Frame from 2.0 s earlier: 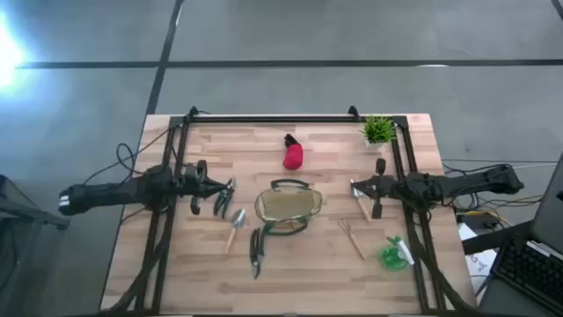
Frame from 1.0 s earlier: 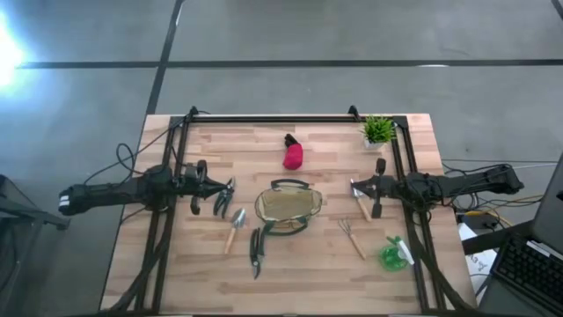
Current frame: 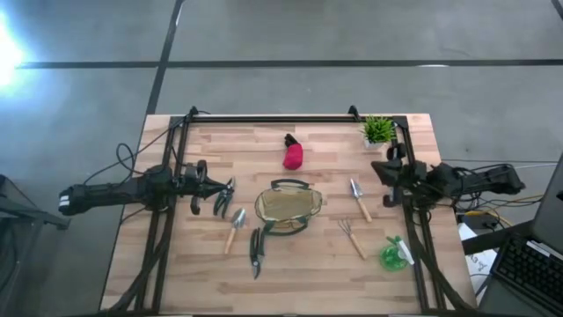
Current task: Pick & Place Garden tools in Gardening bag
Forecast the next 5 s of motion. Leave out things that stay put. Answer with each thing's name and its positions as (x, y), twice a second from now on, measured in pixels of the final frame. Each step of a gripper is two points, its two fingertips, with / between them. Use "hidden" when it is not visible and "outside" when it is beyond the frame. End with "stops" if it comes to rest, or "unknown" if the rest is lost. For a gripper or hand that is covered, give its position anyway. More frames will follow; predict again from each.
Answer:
robot's right gripper: (370, 162)/(370, 162) (349, 142)/(349, 142) (328, 131)/(329, 130) (310, 136)/(317, 130) (308, 143)/(313, 136) (340, 182)/(341, 178) (371, 220)/(374, 217) (386, 233)/(388, 231) (398, 249)/(401, 248) (406, 251)/(409, 249) (400, 251)/(407, 246)

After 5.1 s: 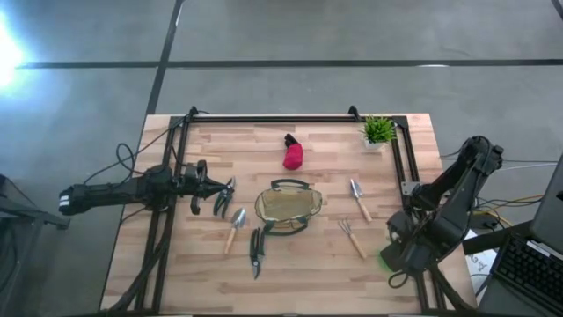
green spray bottle: (395, 255) (395, 255) (390, 249) (371, 226) (337, 203) (331, 193) (330, 190) (327, 186) (319, 184) (312, 187) (305, 189)
robot's left gripper: (228, 189)/(227, 190) (228, 189)/(227, 190) (228, 189)/(227, 190) (228, 189)/(227, 190) (228, 189)/(227, 190) (228, 189)/(227, 190) (228, 189)/(227, 190) (227, 179)/(227, 180) (224, 158)/(224, 164) (251, 157)/(251, 163) (280, 153)/(280, 160)
robot's right gripper: (399, 251)/(406, 246) (400, 249)/(402, 247) (397, 241)/(399, 240) (380, 218)/(382, 216) (351, 196)/(352, 194) (349, 184)/(349, 182) (348, 186)/(348, 183) (346, 182)/(347, 180) (340, 181)/(340, 178) (332, 185)/(333, 183) (325, 188)/(325, 186)

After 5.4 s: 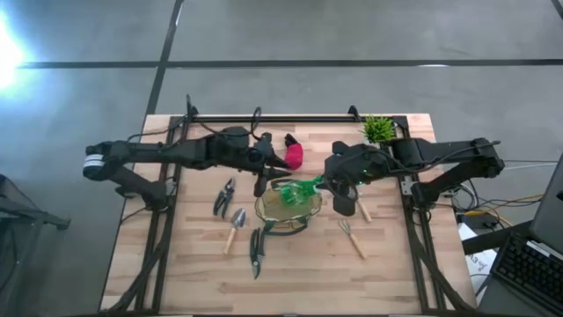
green spray bottle: (299, 191) (298, 189) (291, 190) (288, 190) (287, 190) (287, 189) (287, 190) (287, 190) (286, 192) (282, 194) (279, 196)
robot's left gripper: (291, 166)/(290, 172) (292, 166)/(291, 178) (296, 166)/(295, 179) (295, 168)/(293, 180) (295, 170)/(294, 177) (295, 173)/(295, 176) (295, 173)/(295, 175) (293, 176)/(293, 178) (296, 180)/(296, 182) (289, 181)/(288, 184) (268, 185)/(268, 187)
robot's right gripper: (317, 186)/(317, 184) (312, 181)/(312, 179) (302, 183)/(302, 180) (299, 182)/(299, 180) (299, 182)/(299, 180) (299, 182)/(299, 180) (297, 184)/(297, 177) (308, 185)/(309, 173) (329, 173)/(331, 161) (344, 169)/(347, 159) (345, 170)/(348, 161)

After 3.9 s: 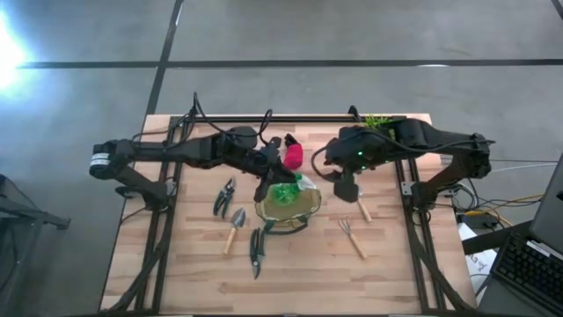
green spray bottle: (287, 191) (283, 193) (279, 196) (274, 200) (266, 206) (262, 207) stops
khaki gardening bag: (289, 206) (288, 206) (288, 206) (286, 206) (280, 207) (276, 207) stops
robot's left gripper: (295, 178)/(295, 180) (292, 181)/(292, 184) (271, 183)/(271, 185) (266, 190)/(266, 192) (256, 193)/(256, 195) (253, 196)/(253, 198) (253, 198)/(252, 200) (252, 197)/(251, 201) (252, 193)/(250, 201) (248, 173)/(246, 191) (240, 162)/(244, 176)
robot's right gripper: (324, 177)/(325, 166) (341, 168)/(344, 158) (345, 170)/(348, 161) (345, 168)/(348, 159) (345, 168)/(348, 159) (345, 168)/(348, 159) (345, 168)/(349, 159) (346, 168)/(349, 160) (346, 168)/(349, 160) (323, 181)/(325, 174) (296, 198)/(296, 192)

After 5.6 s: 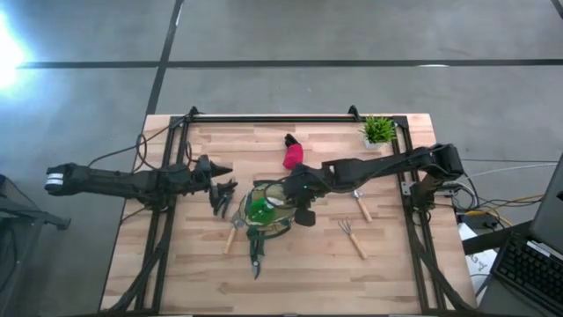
green spray bottle: (261, 210) (261, 210) (260, 210) (259, 211) (259, 210) (259, 210) (259, 210) (262, 210) (270, 211) (284, 212) (286, 212)
khaki gardening bag: (272, 209) (272, 209) (271, 210) (269, 210) (269, 210) (269, 210) (269, 210) (273, 210) (282, 211) (296, 212) (297, 212)
robot's left gripper: (233, 170)/(237, 183) (233, 170)/(237, 183) (233, 171)/(237, 183) (232, 180)/(236, 192) (233, 181)/(236, 192) (233, 181)/(236, 193) (233, 194)/(233, 207) (242, 197)/(240, 211) (256, 198)/(254, 213) (273, 198)/(271, 213) (273, 197)/(272, 213)
robot's right gripper: (287, 204)/(286, 201) (287, 206)/(287, 205) (280, 209)/(280, 209) (275, 209)/(275, 209) (280, 203)/(280, 203) (276, 205)/(276, 198) (276, 206)/(276, 197) (277, 205)/(277, 196) (284, 204)/(284, 196) (299, 207)/(299, 199) (296, 208)/(297, 198)

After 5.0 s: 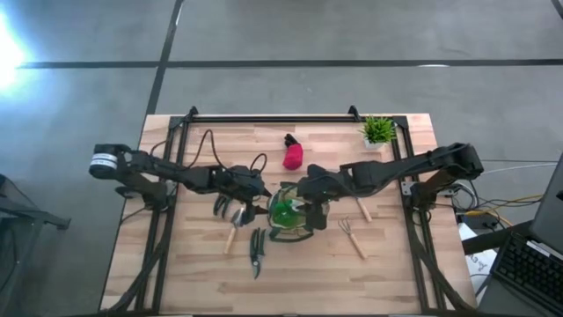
robot's left gripper: (273, 197)/(272, 213) (273, 197)/(272, 213) (273, 197)/(272, 213) (273, 198)/(272, 213) (273, 197)/(271, 212) (273, 197)/(272, 212) (263, 198)/(262, 209) (250, 192)/(250, 192) (240, 180)/(240, 180) (239, 160)/(239, 160) (238, 155)/(238, 155)
robot's right gripper: (296, 208)/(297, 198) (294, 207)/(294, 201) (292, 204)/(292, 202) (284, 207)/(284, 205) (278, 210)/(278, 208) (277, 206)/(276, 194) (289, 196)/(289, 182) (302, 192)/(304, 180) (317, 181)/(318, 174) (311, 151)/(313, 147) (297, 140)/(304, 137)

